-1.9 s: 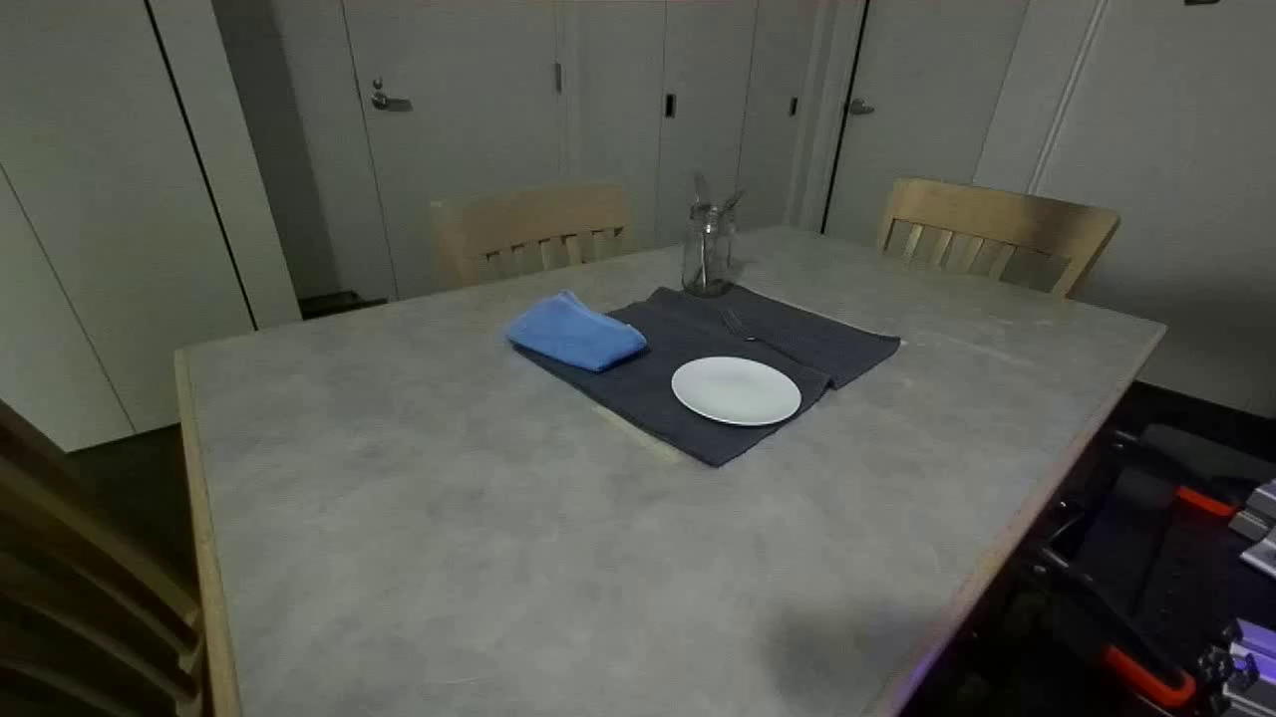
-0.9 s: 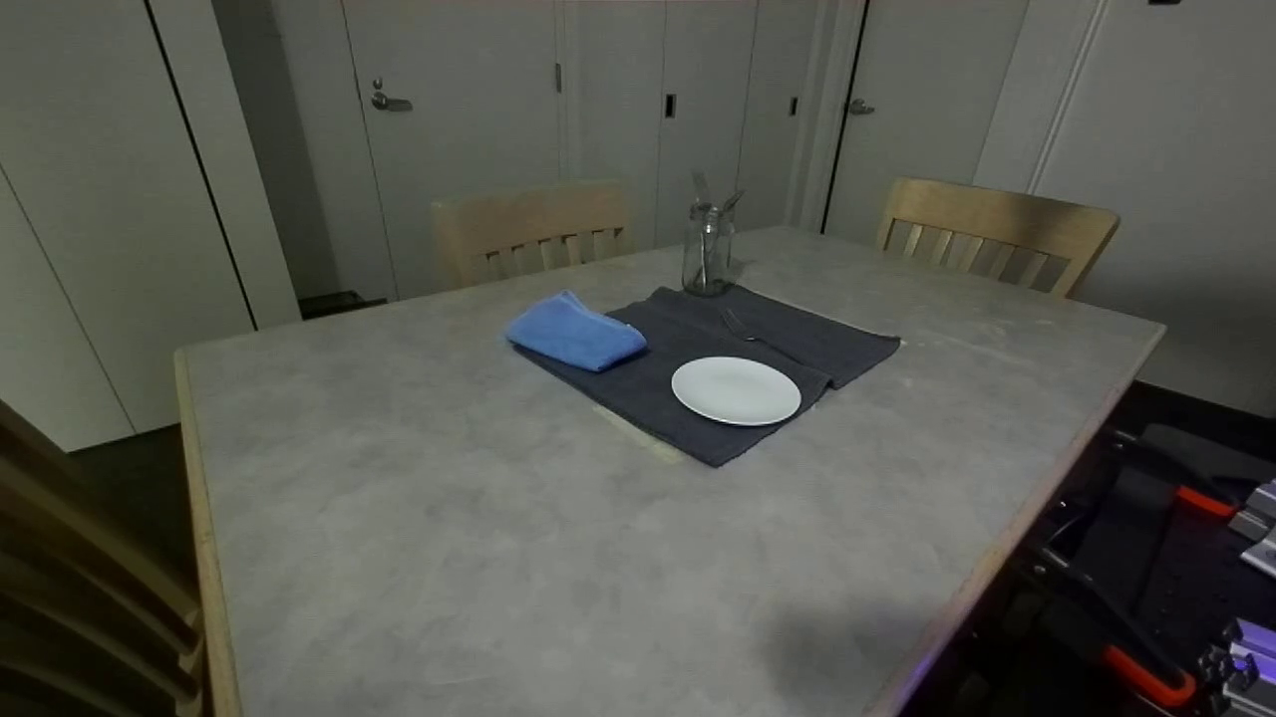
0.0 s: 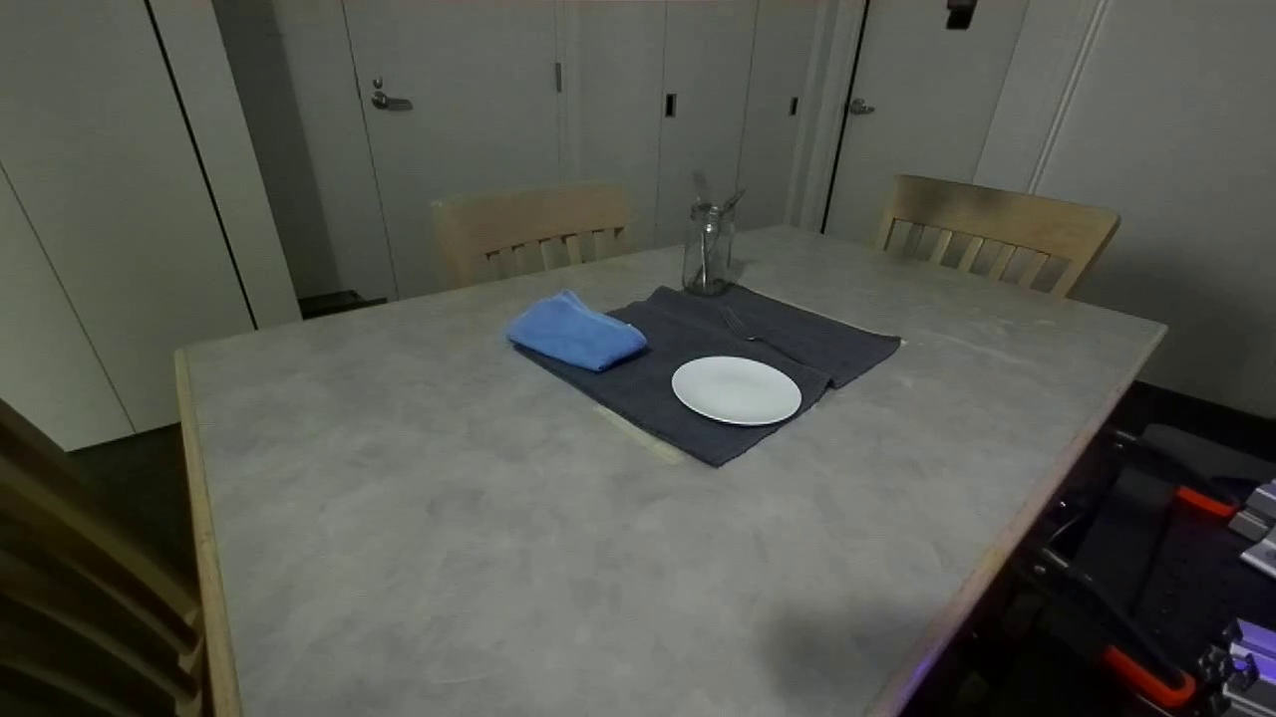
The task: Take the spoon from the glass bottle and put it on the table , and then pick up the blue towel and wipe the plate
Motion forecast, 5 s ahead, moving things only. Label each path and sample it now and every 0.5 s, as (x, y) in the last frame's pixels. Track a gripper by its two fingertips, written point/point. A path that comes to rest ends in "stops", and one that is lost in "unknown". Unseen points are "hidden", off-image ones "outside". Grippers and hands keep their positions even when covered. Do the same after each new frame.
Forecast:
gripper: (953, 29)/(957, 13) (945, 31)/(948, 15) (887, 52)/(864, 20) (797, 84)/(750, 49) (785, 103)/(736, 73) (765, 143)/(712, 119) (770, 145)/(717, 123) (786, 180)/(732, 160) (775, 204)/(722, 185) (759, 203)/(725, 191) (757, 208)/(728, 198)

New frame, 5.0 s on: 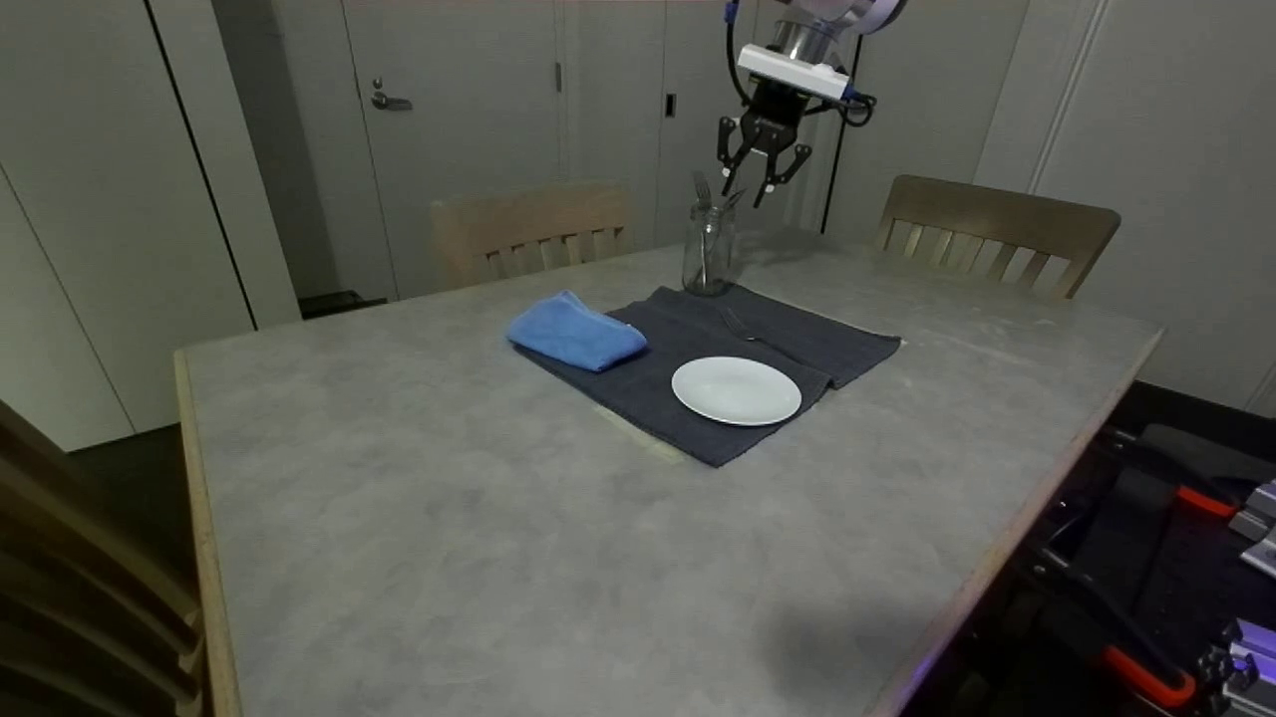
metal spoon: (714, 233) (724, 235) (734, 231) (733, 210) (732, 189) (746, 141) (774, 133) (815, 179) (816, 255) (830, 281) (830, 290)
glass jar: (708, 251) (713, 251) (734, 251) stops
shiny metal fork: (710, 229) (715, 233) (738, 235) stops
gripper: (757, 208)/(728, 198) (744, 207)/(734, 203) (738, 201)/(734, 199) (735, 191)/(731, 190) (734, 157)/(730, 155) (745, 104)/(741, 102) (767, 88)/(763, 86) (807, 140)/(801, 139) (802, 230)/(797, 230) (805, 256)/(800, 257) (814, 265)/(810, 266)

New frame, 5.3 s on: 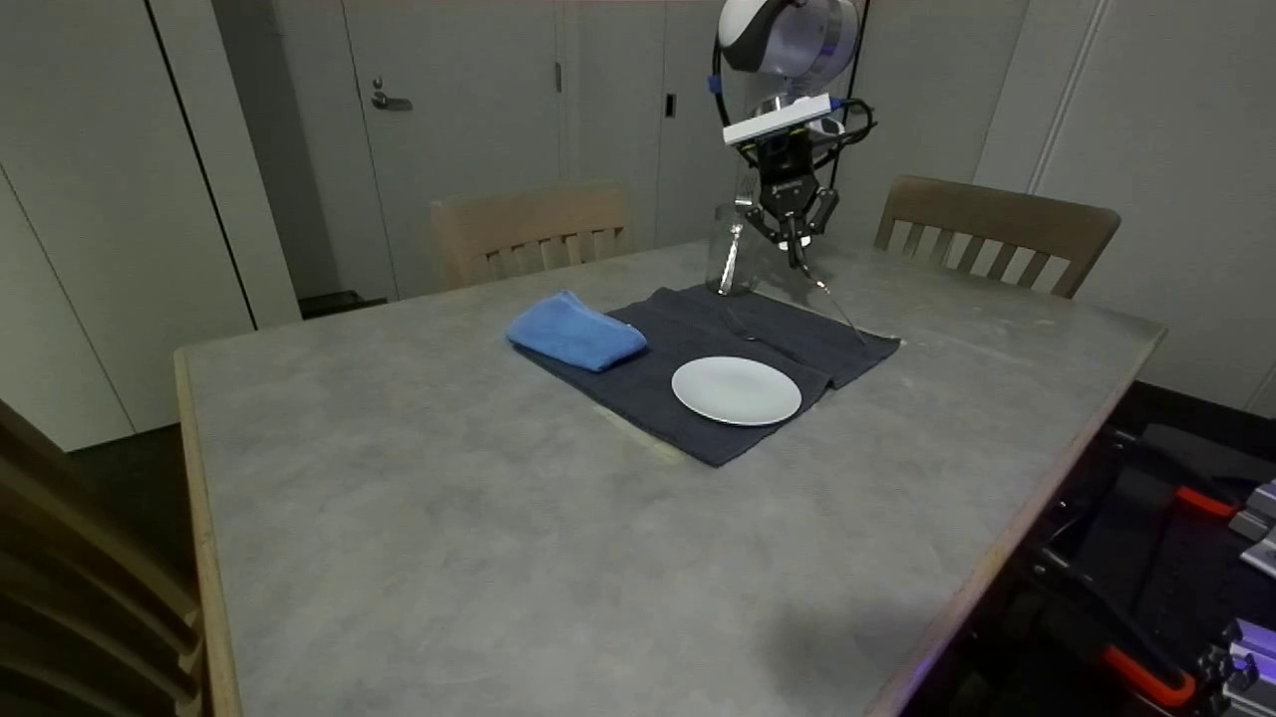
metal spoon: (825, 293) (820, 310) (815, 325) stops
gripper: (803, 269)/(798, 270) (796, 273)/(791, 274) (803, 279)/(774, 286) (808, 249)/(749, 263) (772, 197)/(708, 204) (763, 191)/(700, 199) (689, 235)/(628, 250) (670, 251)/(612, 268) (661, 270)/(622, 285) (668, 283)/(650, 300) (639, 294)/(617, 308)

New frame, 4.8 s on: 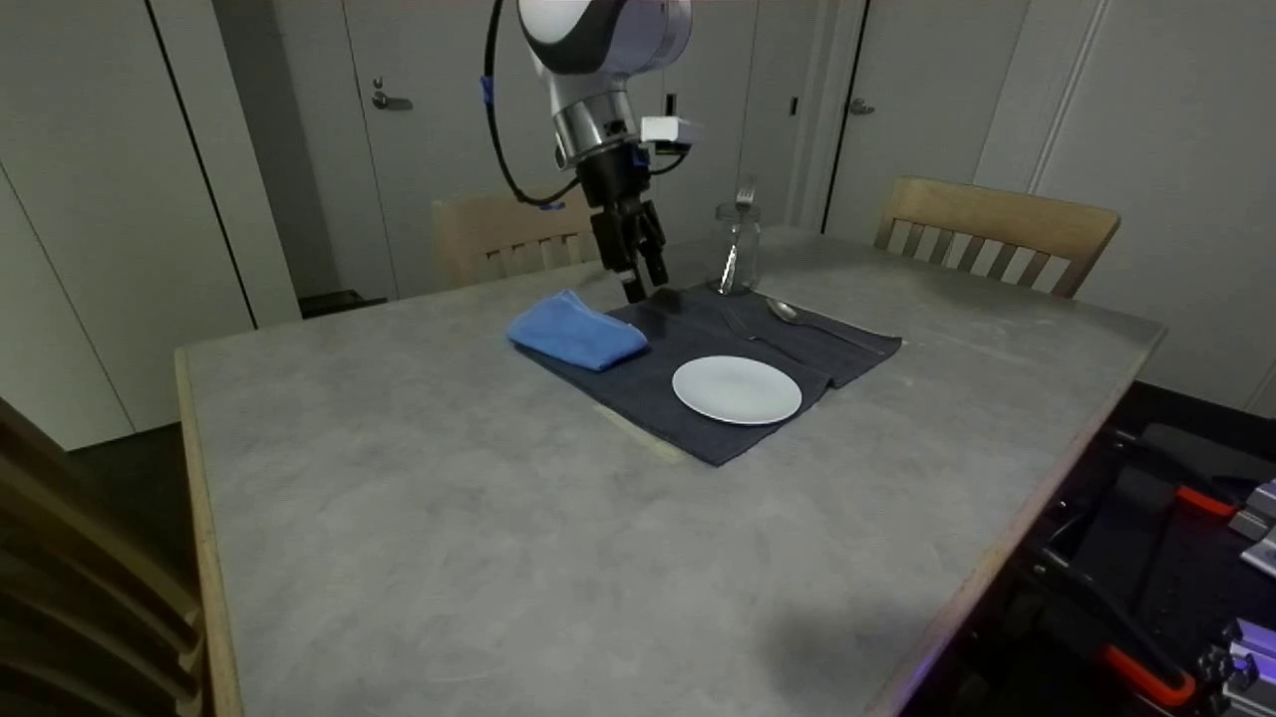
blue towel: (576, 333) (576, 334) (575, 335) (574, 334) (574, 333) (584, 315) (625, 300) (687, 337) (684, 362) (699, 368) (722, 367)
gripper: (660, 286)/(641, 302) (618, 311)/(593, 324) (609, 334)/(586, 346) (603, 342)/(594, 346) (601, 337)/(600, 337) (609, 307)/(608, 307) (648, 279)/(647, 279) (714, 321)/(713, 321) (716, 375)/(715, 375) (723, 377)/(722, 377) (755, 372)/(753, 372)

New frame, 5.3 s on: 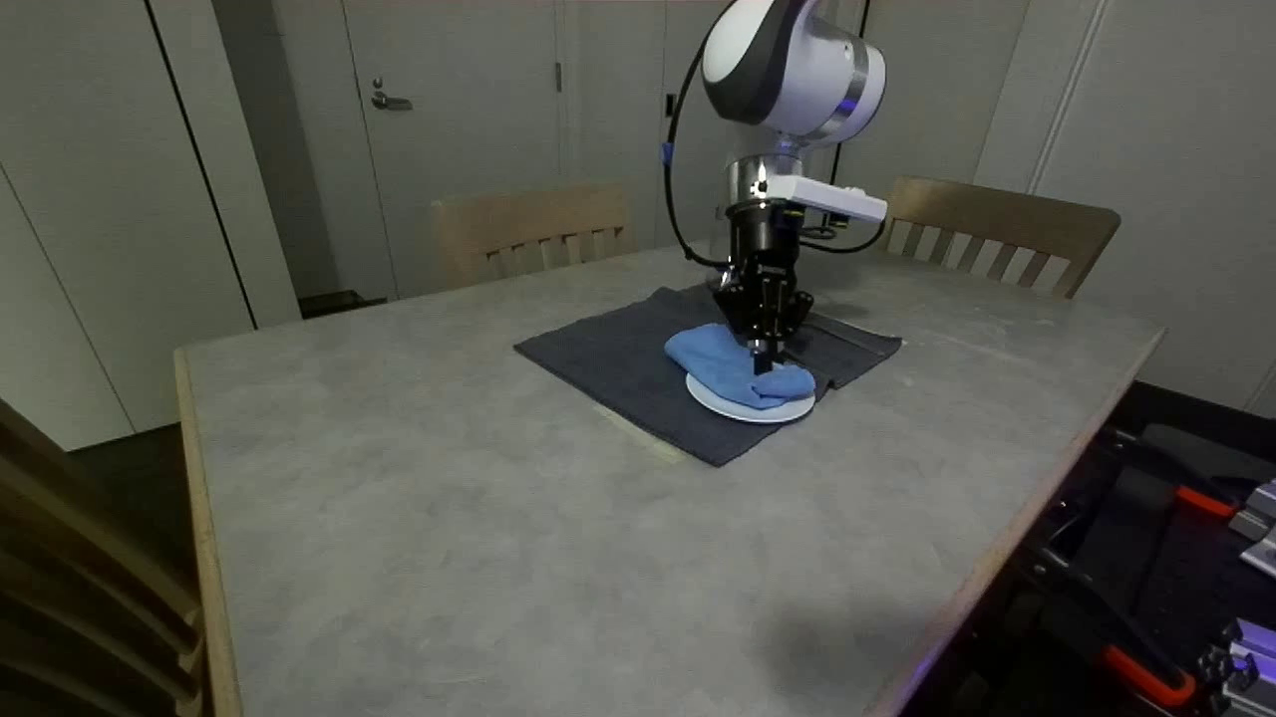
blue towel: (738, 366) (745, 375) (737, 379) (716, 371) (724, 376) (733, 382) (735, 384) (702, 366) (663, 337) (626, 337) (595, 339)
gripper: (768, 376)/(766, 376) (784, 387)/(782, 387) (765, 392)/(764, 392) (745, 383)/(744, 383) (760, 383)/(758, 383) (797, 405)/(796, 406) (765, 398)/(763, 398) (733, 360)/(731, 360) (664, 302)/(663, 302) (616, 270)/(615, 270) (627, 326)/(626, 326)

